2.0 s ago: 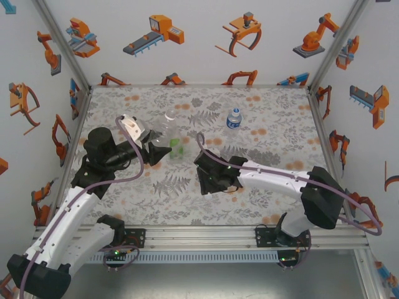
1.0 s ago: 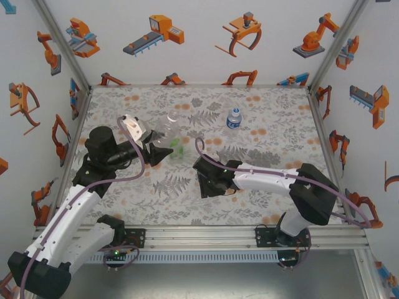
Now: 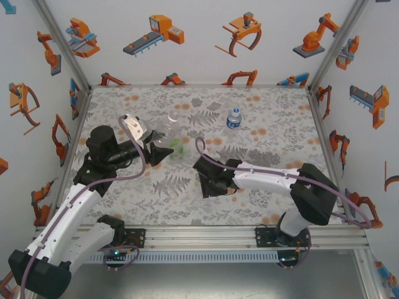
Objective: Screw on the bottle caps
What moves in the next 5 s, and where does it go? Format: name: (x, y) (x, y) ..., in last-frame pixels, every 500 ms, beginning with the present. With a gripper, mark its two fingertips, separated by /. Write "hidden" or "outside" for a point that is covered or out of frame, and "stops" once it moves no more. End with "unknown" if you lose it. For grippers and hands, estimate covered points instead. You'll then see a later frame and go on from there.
robot's right gripper: (203, 186)/(213, 185) (204, 186)/(213, 185) (204, 187)/(213, 186) (204, 189)/(214, 187) (203, 190)/(211, 189) (208, 186)/(212, 187) (219, 175)/(224, 178) (230, 176)/(238, 179) (216, 174)/(226, 173) (216, 176)/(224, 175) (217, 178)/(225, 177)

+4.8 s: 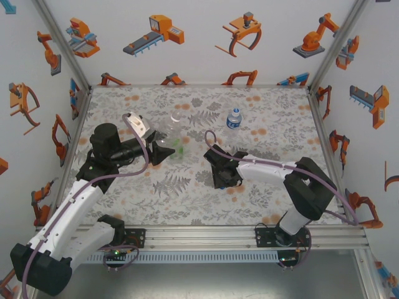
clear unlabeled plastic bottle: (169, 130) (169, 130) (169, 131) (169, 131) (173, 140) (178, 149) (181, 156) (180, 160) stops
blue and white bottle cap: (222, 187) (222, 187) (222, 187) (222, 187) (220, 177) (219, 167) (214, 161) (207, 161) (204, 161) stops
robot's left gripper: (167, 131)/(174, 143) (167, 131)/(174, 143) (167, 131)/(174, 143) (167, 131)/(174, 143) (167, 130)/(174, 142) (178, 148)/(180, 164) (179, 150)/(180, 167) (180, 155)/(179, 171) (181, 155)/(180, 172) stops
robot's right gripper: (216, 177)/(225, 176) (217, 178)/(225, 177) (217, 178)/(225, 177) (216, 177)/(223, 176) (215, 171)/(222, 170) (215, 157)/(221, 151) (211, 159)/(215, 150) (206, 162)/(208, 152) (202, 162)/(204, 152) (200, 163)/(201, 153) (199, 166)/(200, 155)

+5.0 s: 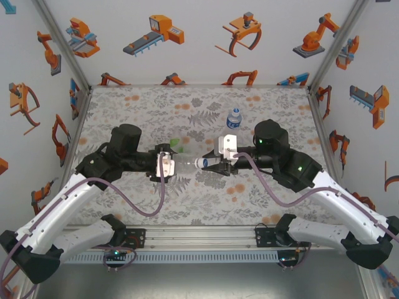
clear unlabeled plastic bottle: (182, 163) (183, 164) (183, 163) (184, 162) (186, 162) (188, 164) (188, 169) (186, 170) (185, 170) (185, 164) (185, 164)
blue and white bottle cap: (203, 163) (203, 163) (203, 162) (203, 161) (207, 160) (209, 163) (209, 168) (208, 170) (206, 169) (203, 162) (204, 163)
robot's left gripper: (183, 157)/(181, 174) (184, 159)/(182, 176) (182, 157)/(182, 172) (182, 156)/(183, 172) (186, 154)/(187, 170) (188, 158)/(187, 174) (188, 162)/(186, 179) (188, 164)/(186, 180) (187, 164)/(185, 181) (185, 159)/(185, 175) (188, 158)/(187, 174)
robot's right gripper: (199, 166)/(199, 155) (199, 167)/(199, 156) (202, 150)/(207, 148) (211, 148)/(214, 153) (213, 140)/(222, 142) (209, 159)/(213, 146) (208, 176)/(208, 160) (207, 175)/(207, 163) (204, 167)/(205, 159) (207, 149)/(211, 151) (208, 147)/(216, 150)

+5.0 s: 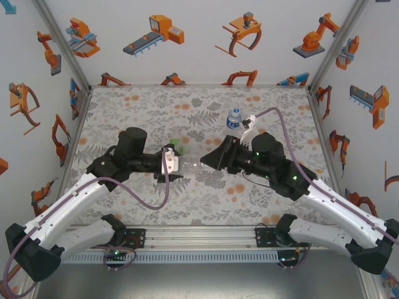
robot's right gripper: (208, 147)/(217, 150) (208, 156)/(215, 142) (206, 175)/(207, 157) (205, 173)/(205, 163) (204, 155)/(208, 150) (208, 144)/(212, 147) (212, 145)/(220, 138) (206, 173)/(207, 155) (206, 176)/(205, 162) (204, 174)/(204, 164) (205, 153)/(210, 149)

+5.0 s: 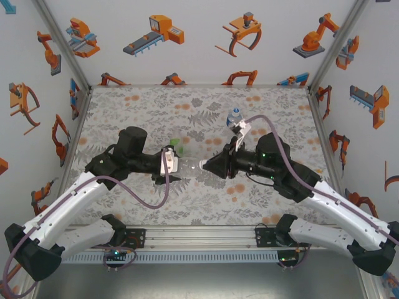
clear unlabeled plastic bottle: (185, 167) (185, 162) (187, 166) (186, 171) (185, 171) (185, 170) (185, 165) (185, 159) (190, 158) (197, 166) (199, 159)
blue and white bottle cap: (205, 164) (203, 159) (208, 164) (208, 171) (206, 170) (205, 169) (204, 163) (203, 155) (209, 152) (213, 161) (213, 151)
robot's left gripper: (187, 161)/(186, 177) (184, 158)/(185, 173) (189, 161)/(188, 177) (189, 165)/(187, 182) (189, 166)/(186, 182) (188, 166)/(186, 183) (184, 158)/(185, 174) (183, 155)/(185, 170) (194, 150)/(194, 167) (202, 165)/(195, 183) (203, 169)/(195, 186)
robot's right gripper: (205, 153)/(210, 149) (208, 146)/(213, 148) (210, 148)/(217, 143) (206, 176)/(206, 160) (205, 177)/(204, 164) (203, 172)/(203, 162) (204, 147)/(208, 146) (208, 141)/(212, 144) (213, 135)/(220, 124) (208, 168)/(206, 147) (210, 173)/(207, 160)

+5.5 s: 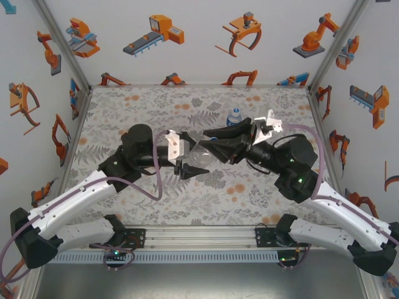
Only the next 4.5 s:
clear unlabeled plastic bottle: (201, 153) (211, 144) (209, 159) (207, 174) (206, 176) (204, 177) (205, 172) (209, 159) (212, 144) (213, 130)
blue and white bottle cap: (213, 141) hidden hidden (221, 167) (220, 170) (218, 172) (215, 166) (210, 147) hidden hidden
robot's left gripper: (209, 150)/(209, 168) (212, 140)/(219, 154) (215, 146)/(219, 163) (217, 176)/(209, 194) (215, 180)/(206, 198) (216, 181)/(207, 198) (219, 166)/(214, 185) (197, 139)/(202, 170) (144, 116)/(167, 133) (131, 119)/(156, 128)
robot's right gripper: (208, 131)/(211, 122) (221, 108)/(228, 108) (216, 121)/(226, 113) (217, 178)/(215, 156) (215, 186)/(211, 168) (217, 185)/(213, 171) (215, 165)/(216, 152) (201, 146)/(205, 137) (203, 121)/(209, 117) (208, 107)/(214, 104)

